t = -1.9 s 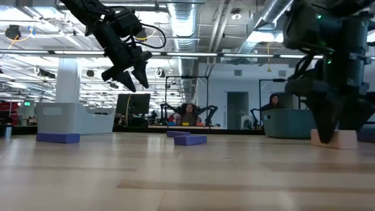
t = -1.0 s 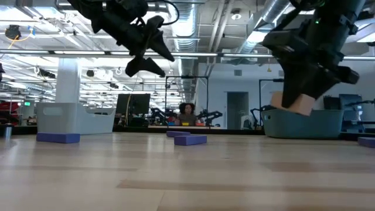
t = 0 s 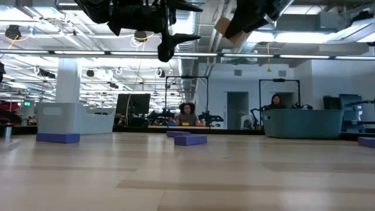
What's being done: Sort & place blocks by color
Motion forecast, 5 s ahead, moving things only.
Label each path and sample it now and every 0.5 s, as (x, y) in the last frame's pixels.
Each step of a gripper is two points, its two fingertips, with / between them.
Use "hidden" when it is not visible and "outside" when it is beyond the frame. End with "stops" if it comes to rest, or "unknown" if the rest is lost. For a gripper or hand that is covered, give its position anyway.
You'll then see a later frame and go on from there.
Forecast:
pale pink block: (232, 31) (213, 10) hidden hidden (198, 0) (164, 43) (127, 90) (109, 104) hidden hidden hidden
white plastic bin: (76, 119) (76, 119) (76, 119) (76, 119) (76, 119) (76, 119) (76, 119) (75, 119) (68, 118) stops
robot's left gripper: (201, 36)/(203, 12) (209, 14)/outside outside outside outside (186, 47)/(187, 44) (130, 94)/(133, 93) (112, 106)/(117, 106) (107, 109)/(113, 109) (106, 108)/(117, 106) (117, 75)/(126, 70)
robot's right gripper: (227, 37)/(231, 39) (208, 15)/(212, 17) outside outside outside (208, 26)/(222, 40) (247, 43)/(264, 53) (271, 48)/(288, 55) (281, 48)/(298, 55) (320, 60)/(340, 69) (335, 63)/(353, 70)

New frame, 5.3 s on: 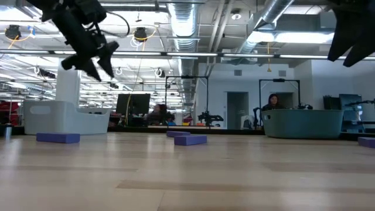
robot's left gripper: (101, 81)/(112, 78) (112, 92)/(124, 89) (118, 97)/(129, 94) (92, 105)/(105, 105) (89, 106)/(103, 106) (107, 94)/(121, 90) (110, 83)/(124, 79) (108, 88)/(122, 86) (99, 112)/(110, 113) (100, 119)/(110, 121) (95, 123)/(105, 126)
robot's right gripper: (331, 63)/(347, 67) (326, 62)/(342, 69) (338, 68)/(357, 80) (337, 69)/(355, 80) (329, 66)/(345, 78) (291, 56)/(299, 71) (288, 85)/(293, 91) (265, 100)/(271, 110) (232, 96)/(240, 107) (227, 93)/(234, 103) (227, 94)/(234, 104)

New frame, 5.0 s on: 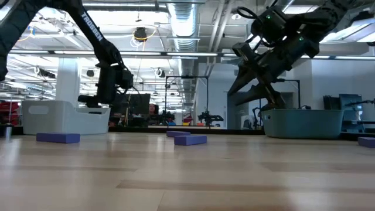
robot's left gripper: (95, 123)/(105, 126) (97, 123)/(103, 124) (104, 124)/(105, 124) (119, 123)/(119, 123) (128, 115)/(128, 115) (112, 115)/(113, 116) (106, 122)/(106, 122) (113, 123)/(113, 123) (136, 122)/(136, 122) (116, 119)/(116, 119) (112, 124)/(112, 124)
robot's right gripper: (227, 94)/(234, 104) (226, 95)/(234, 104) (226, 94)/(234, 104) (227, 92)/(234, 103) (227, 93)/(234, 103) (228, 92)/(236, 103) (229, 90)/(237, 101) (233, 92)/(242, 104) (235, 91)/(243, 103) (235, 91)/(244, 103) (239, 94)/(247, 106)

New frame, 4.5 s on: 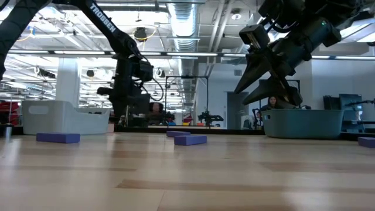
robot's left gripper: (116, 119)/(116, 119) (112, 124)/(112, 124) (110, 122)/(110, 122) (98, 120)/(98, 120) (129, 123)/(129, 123) (120, 122)/(121, 122) (116, 120)/(116, 120) (119, 123)/(119, 123) (121, 113)/(121, 113) (104, 122)/(105, 122) (109, 124)/(110, 124)
robot's right gripper: (235, 91)/(244, 103) (239, 94)/(247, 106) (239, 93)/(248, 105) (242, 93)/(251, 106) (242, 92)/(250, 104) (246, 95)/(254, 107) (245, 93)/(253, 104) stops

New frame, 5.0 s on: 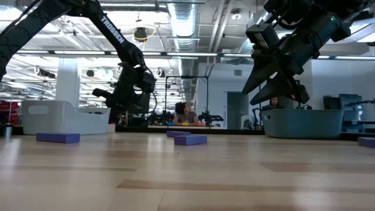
pale pink block: (107, 128) (128, 129) (138, 130) (138, 130) (138, 130) (138, 130) (145, 114) (127, 79) (94, 79) (81, 94) hidden
robot's left gripper: (109, 124)/(110, 124) (129, 124)/(129, 124) (149, 114)/(149, 114) (147, 116)/(147, 116) (139, 121)/(143, 117) (134, 136)/(138, 135) (143, 118)/(145, 118) (126, 84)/(129, 84) (92, 83)/(97, 83) (70, 101)/(79, 102) (89, 94)/(98, 94)
robot's right gripper: (243, 92)/(251, 104) (245, 92)/(253, 103) (245, 92)/(253, 103) (246, 91)/(254, 103) (250, 92)/(259, 104) (250, 95)/(258, 107) (253, 95)/(262, 107) (256, 93)/(264, 105) (241, 87)/(249, 99) (236, 84)/(243, 96) (232, 74)/(239, 88)

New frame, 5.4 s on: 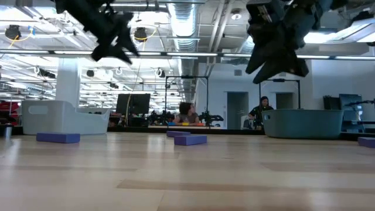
purple block: (370, 142) (370, 142) (370, 142) (370, 142) (370, 142) (365, 142) (314, 112) (263, 81) (229, 44) (222, 18) (218, 12)
robot's left gripper: (132, 64)/(139, 57) (137, 50)/(144, 39) (151, 61)/(159, 50) (143, 76)/(150, 68) (143, 77)/(147, 70) (137, 85)/(140, 81) (135, 89)/(135, 85) (124, 95)/(121, 93) (151, 70)/(151, 58) (193, 13)/outside (213, 23)/(215, 2)
robot's right gripper: (247, 72)/(254, 83) (247, 33)/(252, 48) (286, 69)/(294, 78) (343, 112)/(367, 111) (359, 141)/outside (356, 150)/outside (305, 125)/(316, 129) (237, 97)/(248, 100) (228, 51)/(235, 50) (230, 19)/(235, 19) (226, 19)/(230, 18)

